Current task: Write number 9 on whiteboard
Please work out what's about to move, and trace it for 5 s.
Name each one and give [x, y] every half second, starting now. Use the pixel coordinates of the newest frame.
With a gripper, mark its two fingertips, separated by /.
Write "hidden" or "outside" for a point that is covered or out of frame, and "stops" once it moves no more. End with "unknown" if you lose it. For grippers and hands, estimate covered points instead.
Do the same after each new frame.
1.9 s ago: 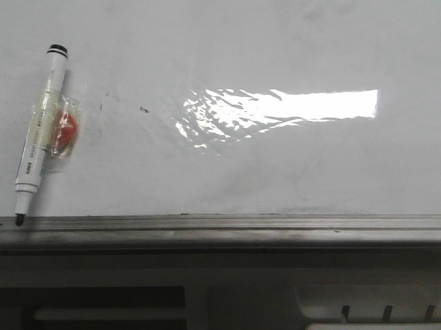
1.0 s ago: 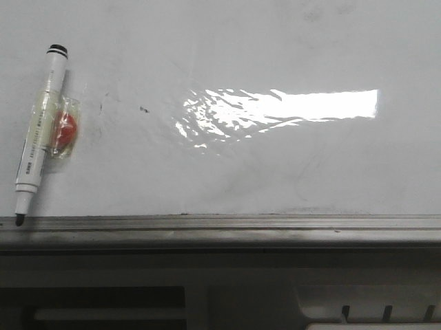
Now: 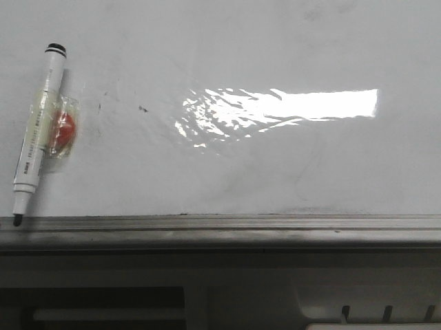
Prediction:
white marker with taped red magnet: [42, 132] [42, 132] [42, 132] [48, 129] [93, 84] [134, 47] [127, 70] [124, 75] [201, 74] [334, 72] [428, 63]
left gripper: outside outside [51, 142]/[10, 158] [67, 153]/[18, 79] [98, 130]/[66, 68] [126, 114]/[109, 62] [118, 137]/[97, 78] [113, 135]/[93, 77] outside outside outside
right gripper: outside outside outside outside outside [318, 14]/[312, 3] [130, 56]/[148, 41] [102, 85]/[123, 64] outside outside outside

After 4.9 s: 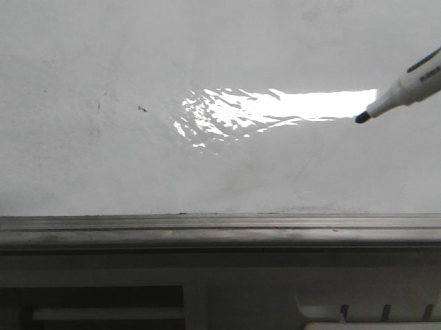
white marker with taped red magnet: [440, 70] [381, 32] [335, 8] [342, 31] [345, 35] [347, 40] [353, 39] [370, 95] [341, 77] [280, 3] [236, 21]
right gripper: outside outside outside [336, 25]/[352, 18] [337, 34]/[353, 24] [339, 43]/[355, 31] [344, 44]/[361, 31] [356, 103]/[375, 89] outside outside [236, 19]/[255, 7]

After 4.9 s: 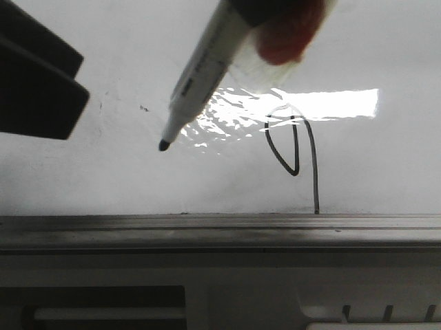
white marker with taped red magnet: [240, 14] [216, 48] [192, 81] [175, 63] [159, 32] [153, 32] [154, 53] [154, 73] [154, 85] stops
left gripper: [77, 115]/[77, 67] [119, 143]/[112, 92] [160, 171]/[146, 117] [165, 142]/[149, 103] [161, 98]/[143, 78] [170, 77]/[146, 79] [186, 71]/[155, 95] [202, 66]/[164, 112] [207, 63]/[168, 118] [186, 32]/[168, 91] outside
right gripper: [243, 12]/[260, 1] [210, 47]/[231, 30] [177, 82]/[202, 59] outside outside outside outside outside outside outside outside

